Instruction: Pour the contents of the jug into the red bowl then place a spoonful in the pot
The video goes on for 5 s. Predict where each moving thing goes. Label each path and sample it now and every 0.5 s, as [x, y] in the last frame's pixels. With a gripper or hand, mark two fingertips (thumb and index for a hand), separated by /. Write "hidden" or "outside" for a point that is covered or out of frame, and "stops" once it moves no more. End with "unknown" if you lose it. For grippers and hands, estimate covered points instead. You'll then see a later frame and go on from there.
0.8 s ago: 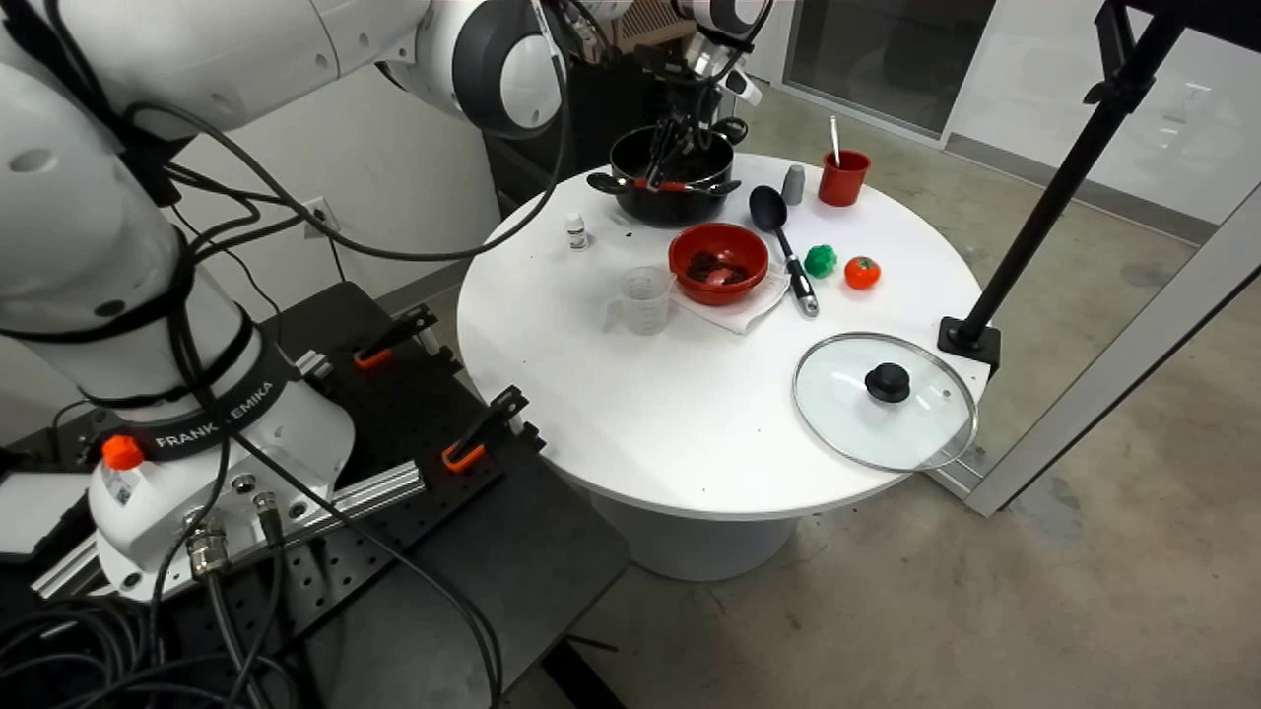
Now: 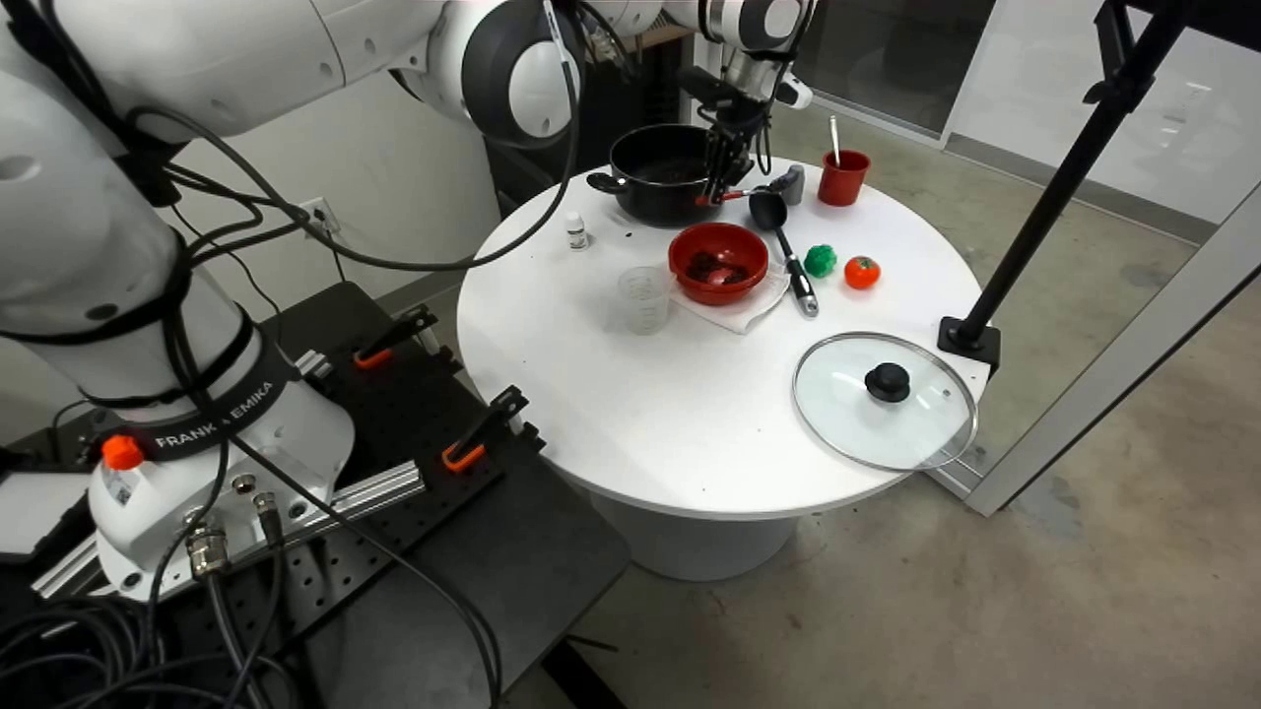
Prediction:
red-handled spoon: [725, 195] [734, 193] [743, 191] [751, 192] [750, 206] [749, 213] [749, 223] [749, 230] stops
human hand: outside outside outside [818, 70]/[830, 74] [939, 213]/[940, 227] outside outside outside outside outside outside
gripper: [714, 208]/[710, 203] [718, 211]/[713, 208] [729, 202]/[724, 198] [749, 203]/[743, 199] [751, 222]/[743, 219] [750, 224]/[742, 220] [737, 240]/[729, 236] [718, 256]/[711, 252] [723, 262]/[697, 249] [742, 240]/[707, 224] [762, 200]/[724, 185]

